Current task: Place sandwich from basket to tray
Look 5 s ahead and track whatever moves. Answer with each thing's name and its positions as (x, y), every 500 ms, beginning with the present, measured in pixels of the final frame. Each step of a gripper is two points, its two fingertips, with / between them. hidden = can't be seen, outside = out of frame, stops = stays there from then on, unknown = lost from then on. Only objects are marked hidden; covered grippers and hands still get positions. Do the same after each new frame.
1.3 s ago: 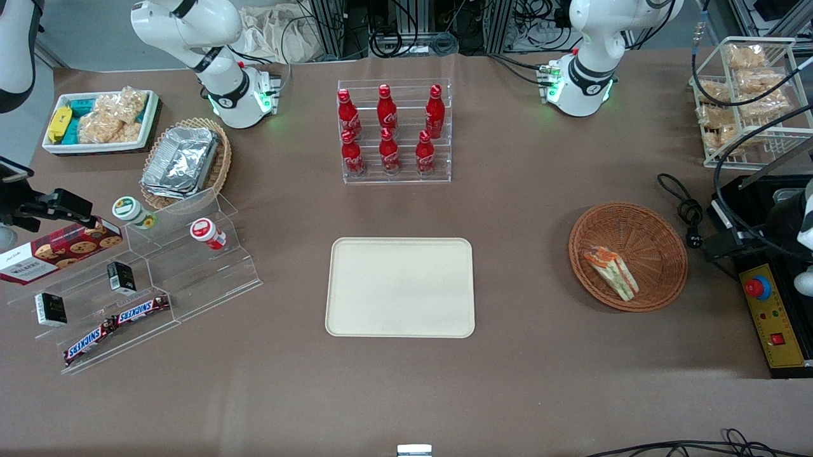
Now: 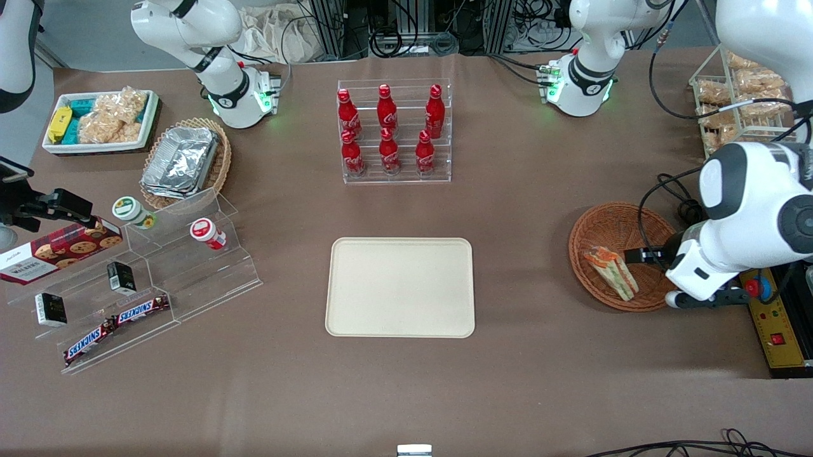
wrapped triangle sandwich: (611, 272) (611, 272) (611, 272) (618, 266) (661, 254) hidden hidden hidden hidden hidden (448, 294)
robot gripper: (628, 259)/(645, 250) (611, 271)/(632, 260) (599, 279)/(620, 267) (611, 272)/(628, 264) (659, 255)/(675, 245) (623, 259)/(639, 252) (540, 277)/(555, 273) (456, 295)/(470, 294) (443, 296)/(457, 296) (440, 295)/(460, 295) (477, 284)/(499, 280)

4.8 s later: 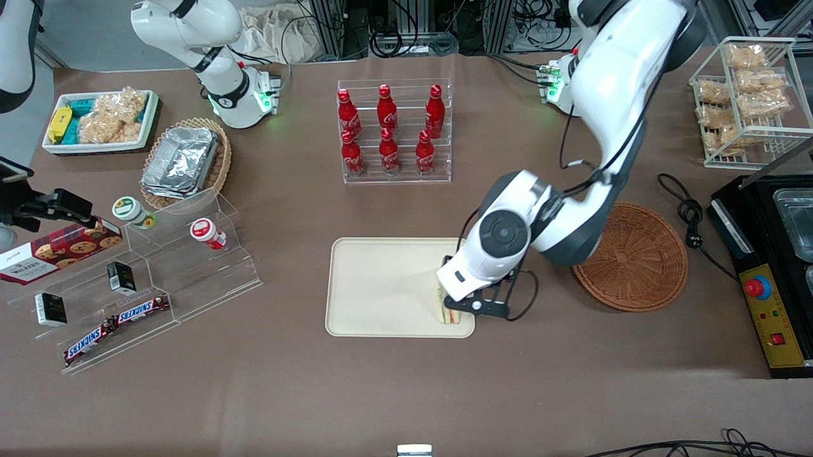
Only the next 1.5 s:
robot gripper: (440, 293)/(464, 293) (519, 273)/(537, 266) (598, 252)/(611, 238) (677, 232)/(685, 210)

